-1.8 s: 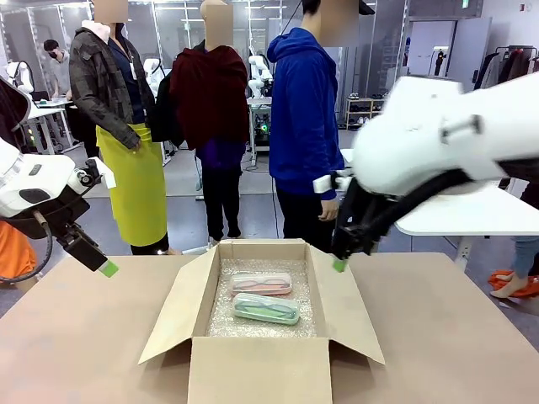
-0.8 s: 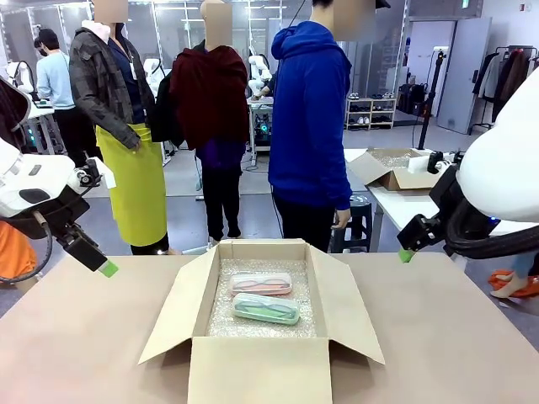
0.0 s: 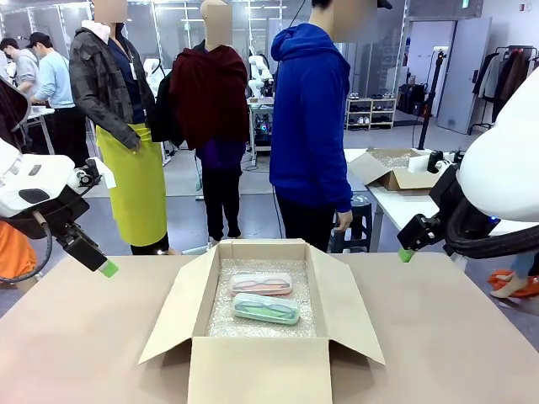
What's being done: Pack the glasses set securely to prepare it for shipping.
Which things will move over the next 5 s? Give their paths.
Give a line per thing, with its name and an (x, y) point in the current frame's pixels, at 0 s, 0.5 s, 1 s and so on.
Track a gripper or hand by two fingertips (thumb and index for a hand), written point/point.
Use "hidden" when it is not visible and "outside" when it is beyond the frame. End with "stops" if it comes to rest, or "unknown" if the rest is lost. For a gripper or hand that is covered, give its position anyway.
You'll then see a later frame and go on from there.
hand on the left: (346, 227)/(338, 231) (346, 216)/(338, 219) (344, 212)/(335, 215) (357, 207)/(348, 211) (381, 186)/(378, 193) (389, 167)/(392, 177) (388, 167)/(391, 178) (387, 167)/(388, 178) (386, 167)/(386, 178) stops
hand on the right: outside outside outside outside (356, 151)/(359, 155) (365, 148)/(369, 151) stops
robot's left gripper: (114, 272)/(97, 249) (113, 222)/(98, 217) (119, 215)/(110, 226) (138, 261)/(128, 280) (149, 265)/(139, 285) (147, 262)/(136, 282) (155, 271)/(144, 291) (161, 286)/(149, 307) (170, 292)/(157, 314) (177, 291)/(166, 314) (177, 304)/(174, 311)

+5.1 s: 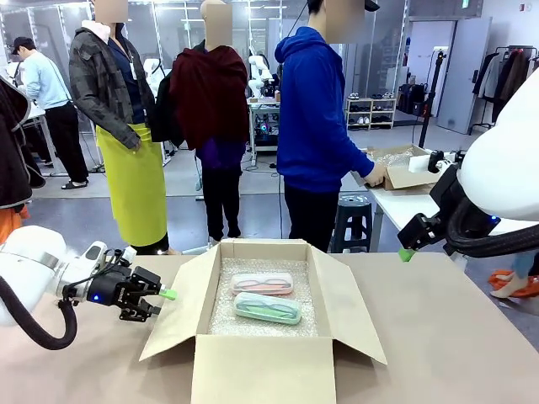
cardboard box with glasses cases: (264, 317) (265, 316) (265, 315) (264, 315) (237, 309) (184, 307) (146, 308) (120, 307) (95, 306) (90, 306) (90, 306)
pink glasses case: (263, 284) (267, 283) (268, 283) (268, 283) (246, 279) (205, 278) (174, 278) (152, 277) (129, 276) (125, 276) (125, 276)
green glasses case: (268, 308) (272, 307) (273, 307) (273, 308) (249, 302) (203, 301) (169, 301) (146, 300) (122, 298) (117, 298) (117, 298)
cardboard box with only bubble wrap: (399, 167) (399, 166) (398, 166) (398, 165) (395, 164) (396, 151) (379, 155) (347, 176) (315, 198) (282, 256) (261, 295)
hand on the left: (383, 168)/(383, 179) (383, 168)/(383, 179) (382, 168)/(382, 179) (381, 168)/(381, 179) (377, 169)/(377, 179) (362, 159)/(362, 169) (327, 161)/(323, 174) (282, 176)/(272, 193) (237, 191)/(222, 212) (228, 194)/(231, 199) (208, 227)/(203, 226)
hand on the right: (367, 151)/(371, 154) (367, 151)/(371, 154) (366, 151)/(370, 154) (365, 151)/(369, 154) (362, 150)/(366, 154) (360, 135)/(364, 138) (362, 133)/(367, 136) (365, 147)/(372, 151) (368, 161)/(377, 165) (347, 205)/(356, 208) (320, 236)/(327, 234)
robot's left gripper: (176, 298)/(170, 314) (168, 289)/(168, 292) (169, 289)/(169, 289) (168, 288)/(168, 289) (143, 279)/(143, 280) (100, 277)/(100, 277) (36, 269)/(36, 270) (3, 272)/(3, 273) outside outside outside

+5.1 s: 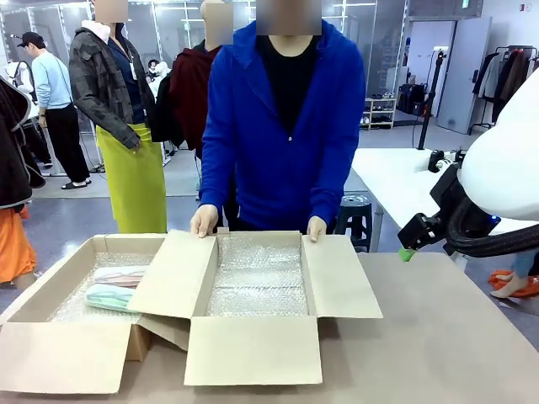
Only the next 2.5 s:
hand on the left: (203, 236)/(195, 234) (208, 235)/(200, 239) outside outside outside (353, 213)/(344, 217)
hand on the right: (314, 241)/(321, 238) (339, 231)/(329, 241) (335, 219)/(329, 227) (332, 207)/(329, 212) outside outside
robot's left gripper: outside (2, 224)/(5, 215) (38, 265)/(46, 240) (60, 276)/(67, 248) (55, 273)/(62, 245) (56, 273)/(63, 245)

